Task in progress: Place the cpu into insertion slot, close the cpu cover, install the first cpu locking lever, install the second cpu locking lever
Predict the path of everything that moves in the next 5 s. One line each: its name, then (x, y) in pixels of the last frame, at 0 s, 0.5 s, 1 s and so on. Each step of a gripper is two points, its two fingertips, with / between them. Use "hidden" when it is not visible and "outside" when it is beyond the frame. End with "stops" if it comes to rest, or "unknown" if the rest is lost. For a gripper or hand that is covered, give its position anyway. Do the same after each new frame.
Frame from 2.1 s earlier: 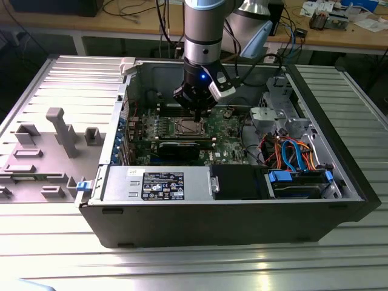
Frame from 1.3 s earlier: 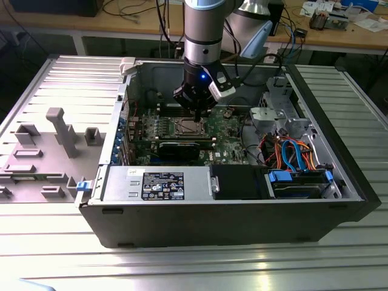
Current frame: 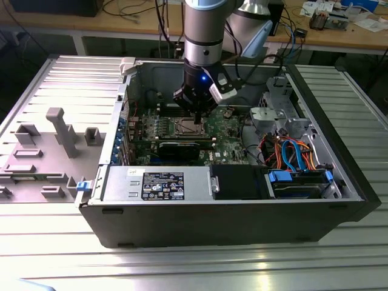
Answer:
gripper: (197, 129)/(197, 129) (197, 132)/(197, 132) (197, 131)/(197, 131) (194, 133)/(193, 133) (190, 137)/(190, 137) (187, 138)/(187, 138) stops

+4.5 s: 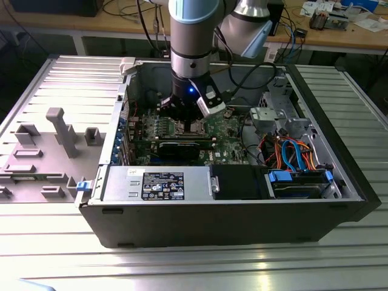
gripper: (187, 136)/(186, 136) (186, 138)/(185, 138) (184, 138)/(184, 138) (182, 139)/(182, 139) (181, 140)/(180, 140) (179, 140)/(179, 140) (178, 141)/(177, 141) (177, 142)/(176, 142) (175, 142)/(175, 142) stops

